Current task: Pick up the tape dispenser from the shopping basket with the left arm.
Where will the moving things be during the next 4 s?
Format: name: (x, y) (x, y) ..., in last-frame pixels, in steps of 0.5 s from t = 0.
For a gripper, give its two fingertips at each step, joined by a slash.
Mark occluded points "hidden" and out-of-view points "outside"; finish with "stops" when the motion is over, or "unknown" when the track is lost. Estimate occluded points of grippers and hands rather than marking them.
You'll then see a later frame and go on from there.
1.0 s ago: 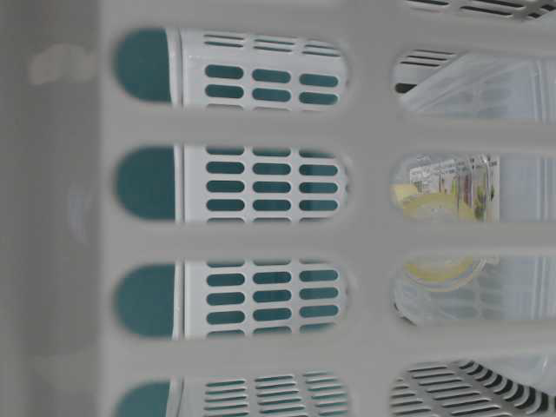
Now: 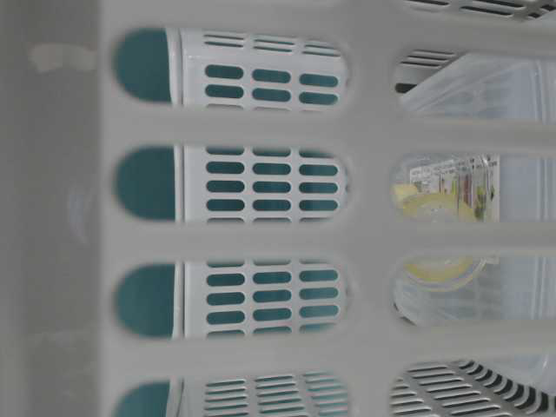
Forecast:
clear tape dispenser with yellow tape: (440, 224) (440, 224) (440, 224) (337, 173) hidden hidden hidden hidden hidden
black robot gripper: outside (281, 276)/(276, 259) (444, 263)/(427, 235) (365, 234)/(359, 208) outside outside outside outside outside

